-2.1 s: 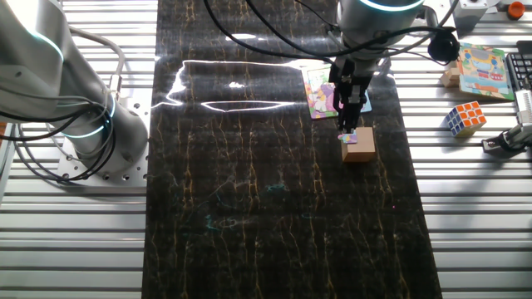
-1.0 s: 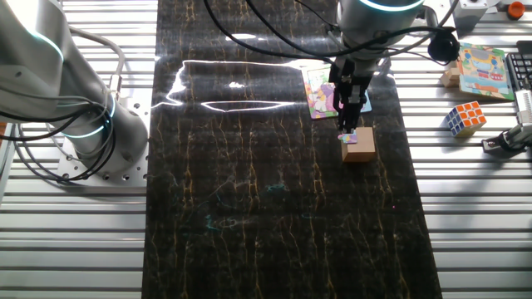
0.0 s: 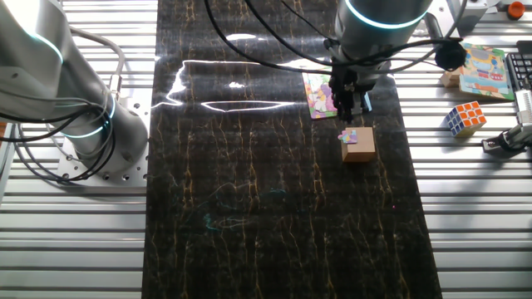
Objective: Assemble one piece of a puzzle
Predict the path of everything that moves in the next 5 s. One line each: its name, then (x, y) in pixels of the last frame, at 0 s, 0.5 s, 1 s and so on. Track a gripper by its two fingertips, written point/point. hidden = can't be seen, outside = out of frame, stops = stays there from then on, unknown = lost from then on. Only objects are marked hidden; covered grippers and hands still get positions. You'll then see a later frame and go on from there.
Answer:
gripper: (336, 100)/(341, 119) (338, 109)/(339, 110) (338, 110)/(338, 110) (338, 110)/(338, 110) (339, 110)/(339, 110) (338, 110)/(338, 110) (339, 111)/(339, 111) (344, 113)/(346, 124) (353, 120)/(356, 137) (354, 127)/(357, 143) (352, 129)/(355, 145)

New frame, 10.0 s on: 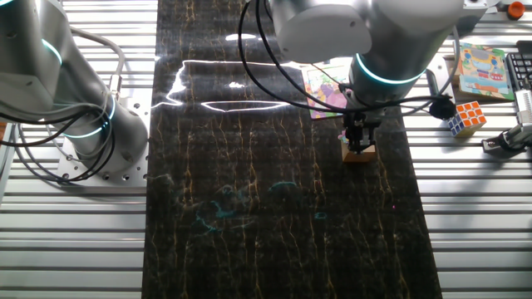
colorful jigsaw puzzle piece: (348, 137) (348, 137) (348, 138) (348, 137) (349, 135) (352, 130) (368, 111) (376, 99) (374, 97) (369, 98) (364, 100)
gripper: (350, 132)/(352, 147) (350, 132)/(352, 148) (350, 132)/(352, 147) (350, 135)/(352, 145) (351, 133)/(353, 143) (358, 123)/(360, 133) (369, 109)/(371, 119) (377, 93)/(379, 102) (374, 95)/(376, 104) (369, 97)/(372, 105) (366, 97)/(368, 106)

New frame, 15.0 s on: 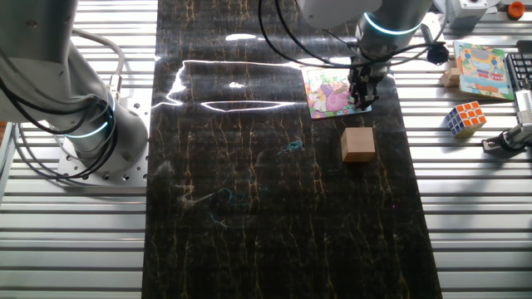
gripper: (353, 95)/(356, 108) (353, 95)/(356, 108) (354, 98)/(356, 105) (355, 94)/(358, 107) (356, 93)/(358, 105) (357, 97)/(357, 97) stops

